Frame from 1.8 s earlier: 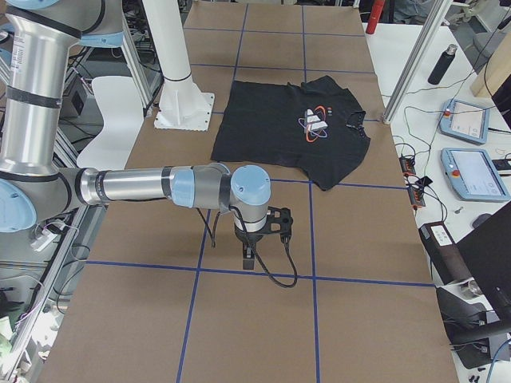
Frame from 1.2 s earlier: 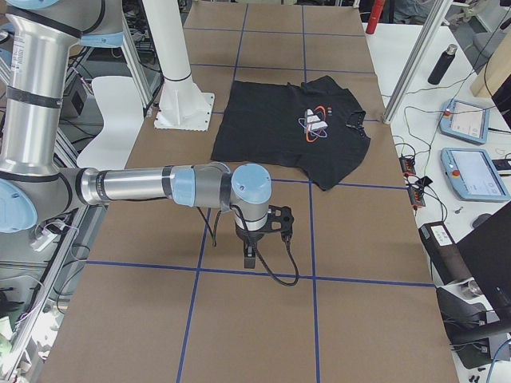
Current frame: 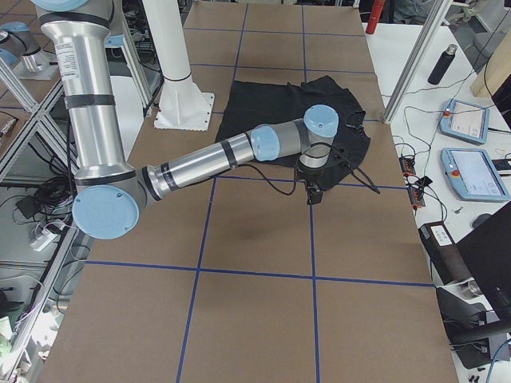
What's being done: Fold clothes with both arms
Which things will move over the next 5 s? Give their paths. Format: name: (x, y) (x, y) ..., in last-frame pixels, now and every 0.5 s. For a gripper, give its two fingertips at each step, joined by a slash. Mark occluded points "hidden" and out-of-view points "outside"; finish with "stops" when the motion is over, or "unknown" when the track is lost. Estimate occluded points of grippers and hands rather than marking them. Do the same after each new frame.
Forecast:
robot's left gripper: outside outside outside stops
robot's right gripper: (298, 182)/(307, 205) (319, 161)/(326, 181) (327, 167)/(331, 186) (326, 176)/(328, 193) (324, 180)/(325, 194) (324, 185)/(325, 192) (325, 186)/(325, 186) (331, 170)/(331, 171) (334, 144)/(334, 144) (330, 132)/(330, 132) (328, 133)/(328, 133)

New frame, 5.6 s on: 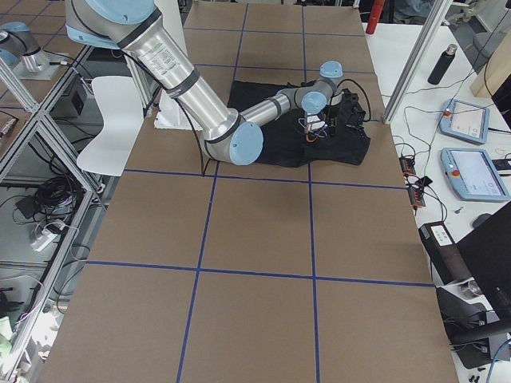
robot's left gripper: (309, 1)/(304, 7) (317, 17)/(313, 23) (320, 40)/(319, 46) (325, 58)/(325, 65) (327, 69)/(327, 75) (329, 72)/(329, 78) (330, 74)/(330, 79) stops
robot's right gripper: (332, 126)/(332, 136) (327, 131)/(329, 146) (320, 159)/(326, 177) (314, 181)/(322, 201) (313, 184)/(321, 204) stops

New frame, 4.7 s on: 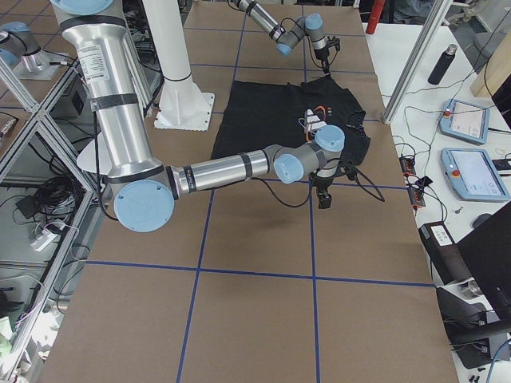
robot's left gripper: (329, 77)/(329, 78) (329, 77)/(329, 77) (332, 82)/(332, 83) (331, 94)/(331, 94) (330, 98)/(330, 98) (328, 95)/(330, 99) (313, 80)/(315, 86) (283, 71)/(283, 76) (262, 75)/(261, 80) (243, 79)/(242, 84) (238, 79)/(237, 85)
robot's right gripper: (313, 187)/(321, 207) (313, 186)/(321, 206) (314, 185)/(321, 206) (314, 186)/(321, 206) (313, 186)/(321, 206) (314, 184)/(321, 204) (304, 170)/(308, 190) (280, 165)/(281, 186) (248, 153)/(247, 172) (228, 148)/(225, 167) (225, 148)/(221, 166)

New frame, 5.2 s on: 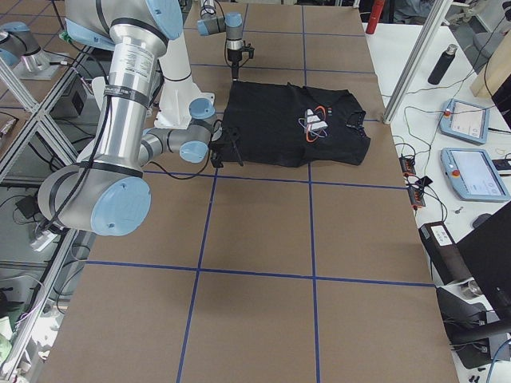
robot's right gripper: (224, 148)/(221, 166) (224, 148)/(221, 166) (224, 147)/(221, 165) (224, 146)/(221, 164) (223, 146)/(219, 164) (218, 147)/(214, 164) (217, 146)/(213, 162) (215, 150)/(212, 162) (214, 153)/(211, 162) (213, 155)/(211, 164) (212, 157)/(211, 162)

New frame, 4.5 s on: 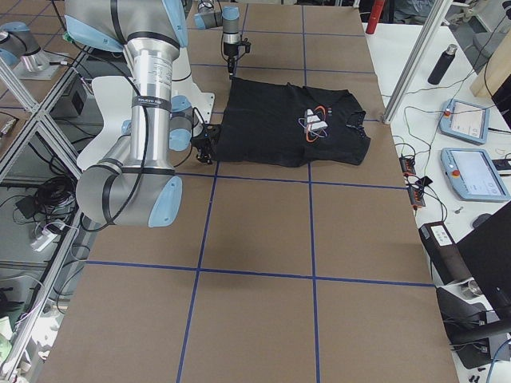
black printed T-shirt: (291, 126) (291, 126) (291, 126) (291, 126) (291, 126) (291, 126) (290, 125) (289, 124) (286, 123) (278, 120) (270, 117)
robot's left gripper: (232, 80)/(232, 80) (232, 80)/(232, 80) (232, 80)/(232, 80) (232, 80)/(232, 80) (232, 80)/(232, 80) (232, 80)/(232, 80) (231, 80)/(231, 80) (231, 80)/(231, 80) (228, 75)/(228, 75) (223, 60)/(223, 60) (215, 46)/(215, 46)
robot's right gripper: (213, 155)/(211, 164) (212, 157)/(211, 162) (212, 158)/(211, 162) (212, 158)/(211, 162) (212, 157)/(211, 162) (213, 156)/(211, 161) (216, 155)/(215, 159) (213, 151)/(213, 151) (210, 143)/(210, 143) (199, 130)/(199, 130) (190, 115)/(190, 115)

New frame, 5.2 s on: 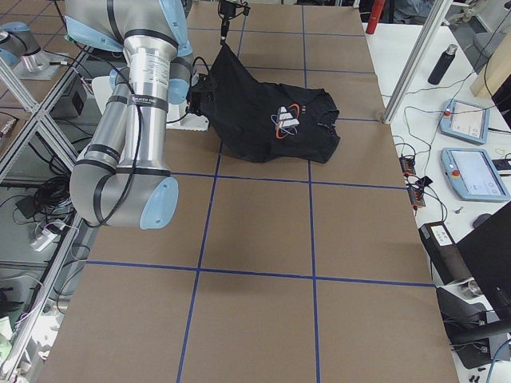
black printed T-shirt: (266, 116) (278, 119) (289, 121) (292, 122) (296, 123) (300, 123) (302, 122) stops
robot's left gripper: (222, 47)/(222, 47) (255, 58)/(255, 58) (285, 51)/(285, 51) (306, 59)/(306, 59) (320, 65)/(320, 65) (328, 73)/(328, 73) (335, 71)/(335, 71) (337, 74)/(337, 74) (336, 76)/(336, 79) (325, 67)/(323, 75) (302, 66)/(299, 74)
robot's right gripper: (198, 114)/(198, 114) (226, 119)/(226, 120) (255, 124)/(255, 124) (275, 122)/(275, 123) (304, 124)/(304, 124) (318, 135)/(317, 135) (323, 145)/(323, 145) (324, 146)/(324, 146) (323, 147)/(322, 150) (317, 139)/(316, 154) (298, 147)/(298, 164)

